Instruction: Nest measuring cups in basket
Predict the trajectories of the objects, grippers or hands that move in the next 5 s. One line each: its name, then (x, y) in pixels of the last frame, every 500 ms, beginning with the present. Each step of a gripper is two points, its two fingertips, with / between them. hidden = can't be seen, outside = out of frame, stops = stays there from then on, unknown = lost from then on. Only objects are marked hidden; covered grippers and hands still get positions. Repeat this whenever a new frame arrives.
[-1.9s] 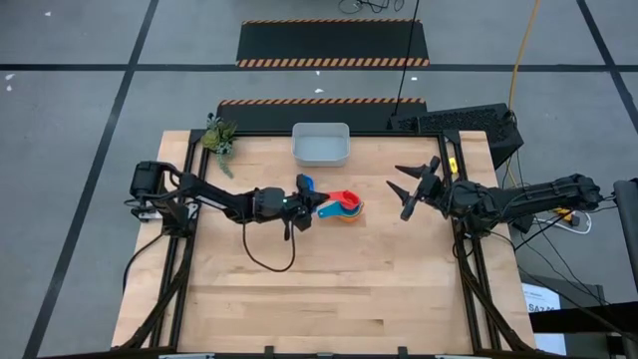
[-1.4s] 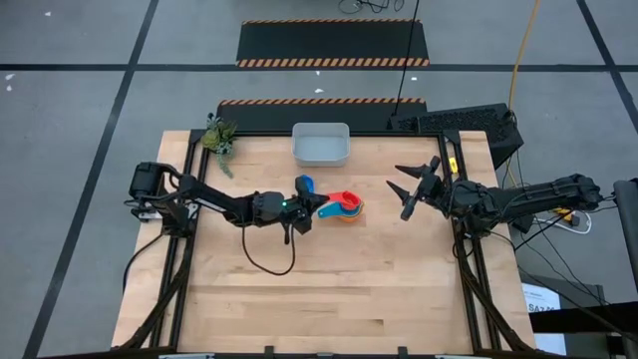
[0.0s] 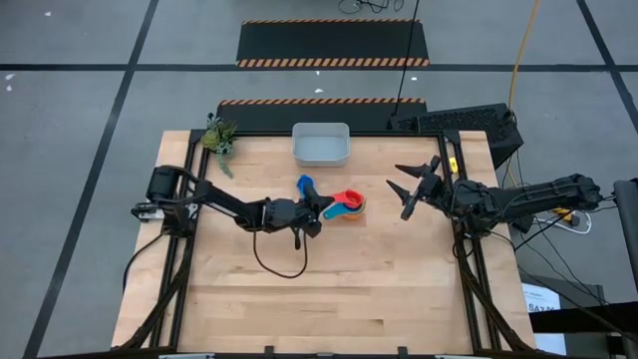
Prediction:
robot's left gripper: (334, 199)/(334, 199) (334, 199)/(334, 200) (332, 200)/(330, 212) (329, 202)/(328, 218) (327, 196)/(335, 213) (329, 201)/(338, 221) (330, 200)/(339, 218) (335, 203)/(338, 211) (326, 197)/(334, 216) (302, 186)/(304, 203) (302, 194)/(296, 206)
robot's right gripper: (387, 180)/(396, 166) (387, 180)/(396, 166) (387, 180)/(396, 166) (387, 180)/(395, 166) (387, 181)/(395, 167) (385, 187)/(392, 172) (384, 191)/(390, 176) stops

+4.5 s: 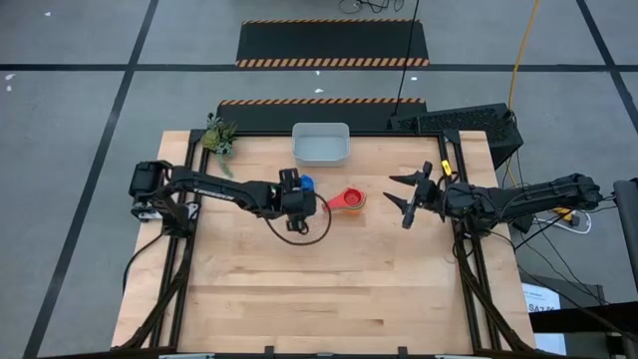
robot's left gripper: (302, 186)/(304, 203) (302, 194)/(296, 206) (307, 196)/(299, 205) (308, 192)/(300, 200) (311, 194)/(304, 200) (311, 197)/(310, 198) (312, 192)/(312, 192) (312, 193)/(312, 193) (305, 181)/(305, 181) (310, 184)/(310, 184) (314, 193)/(314, 193)
robot's right gripper: (384, 192)/(390, 178) (384, 193)/(390, 179) (384, 193)/(390, 179) (384, 193)/(390, 179) (384, 193)/(390, 179) (384, 193)/(390, 179) (384, 193)/(390, 179) (384, 193)/(389, 179) (377, 197)/(382, 182) (363, 206)/(366, 190) (357, 205)/(361, 189)

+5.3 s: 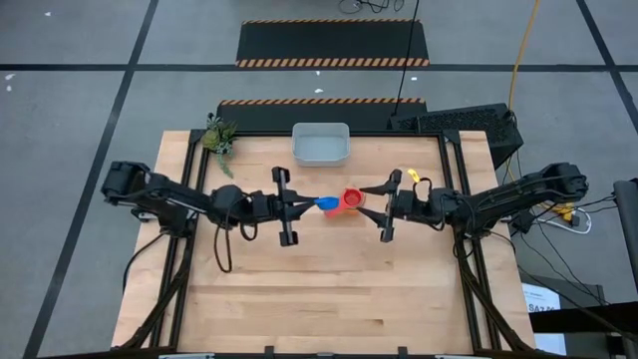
blue measuring cup: (321, 202) (342, 206) (349, 208) (351, 209) (353, 209) (354, 205) (353, 198) stops
robot's left gripper: (318, 200)/(318, 200) (335, 202)/(335, 202) (342, 206)/(342, 206) (344, 207)/(344, 207) (349, 205)/(349, 212) (335, 190)/(336, 205) (331, 188)/(333, 202) (331, 194)/(333, 210) (333, 187)/(337, 203) (343, 193)/(345, 206) (342, 188)/(343, 198)
robot's right gripper: (356, 208)/(359, 191) (355, 213)/(356, 196) (351, 218)/(352, 202) (351, 213)/(351, 208) (352, 212)/(352, 212) (356, 205)/(356, 205) (361, 198)/(361, 198) stops

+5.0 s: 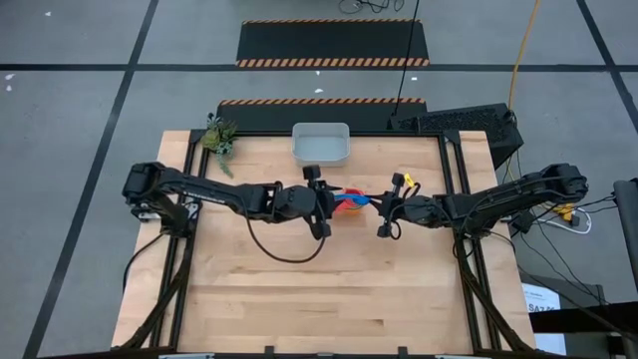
blue measuring cup: (352, 198) (351, 197) (350, 197) (346, 197) (342, 196) (336, 192) (330, 188) (326, 185) (332, 189) (338, 193) (342, 196)
robot's left gripper: (342, 188)/(343, 199) (337, 186)/(338, 194) (338, 188)/(340, 195) (338, 193)/(338, 193) (330, 193)/(330, 194) (315, 195)/(315, 195) (307, 188)/(307, 189) (310, 185)/(310, 185) (316, 178)/(316, 178) (326, 192)/(326, 193) (329, 200)/(329, 201)
robot's right gripper: (365, 197)/(365, 197) (365, 197)/(365, 197) (365, 197)/(365, 197) (365, 197)/(365, 197) (371, 195)/(374, 188) (375, 194)/(378, 186) (376, 193)/(380, 185) (379, 192)/(382, 184) (383, 190)/(387, 182) (391, 186)/(396, 179) (391, 186)/(396, 179)

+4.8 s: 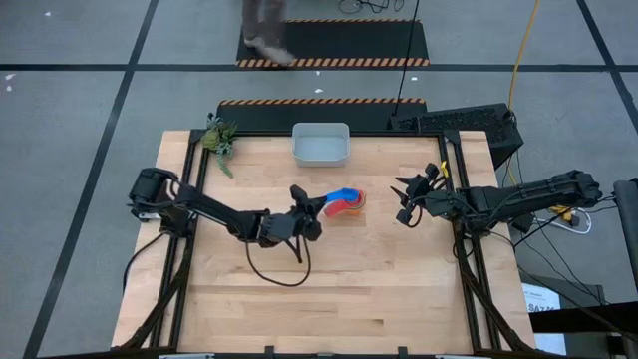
robot's left gripper: (327, 198)/(328, 199) (330, 200)/(330, 200) (334, 205)/(334, 207) (332, 201)/(333, 211) (329, 206)/(329, 218) (329, 202)/(328, 214) (335, 209)/(331, 217) (335, 210)/(334, 211) (337, 210)/(337, 210) stops

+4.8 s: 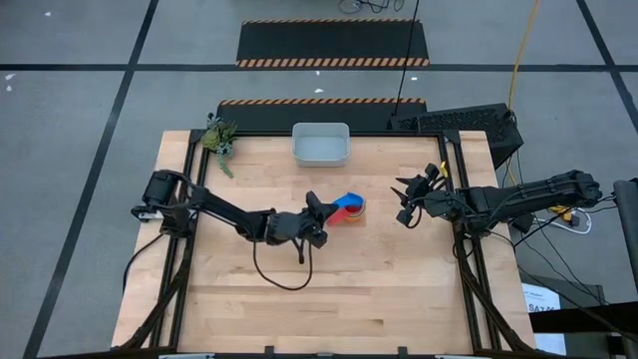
robot's left gripper: (338, 206)/(338, 207) (338, 206)/(338, 208) (333, 204)/(333, 212) (320, 208)/(321, 219) (318, 223)/(319, 238) (328, 211)/(335, 228) (329, 205)/(342, 224) (327, 199)/(341, 217) (324, 197)/(337, 216) (323, 199)/(336, 217) (325, 206)/(337, 223)
robot's right gripper: (392, 187)/(397, 179) (392, 187)/(396, 179) (392, 187)/(396, 179) (392, 187)/(396, 179) (391, 188)/(395, 181) (388, 196)/(391, 189) (389, 202)/(392, 194) (388, 207)/(390, 199) stops

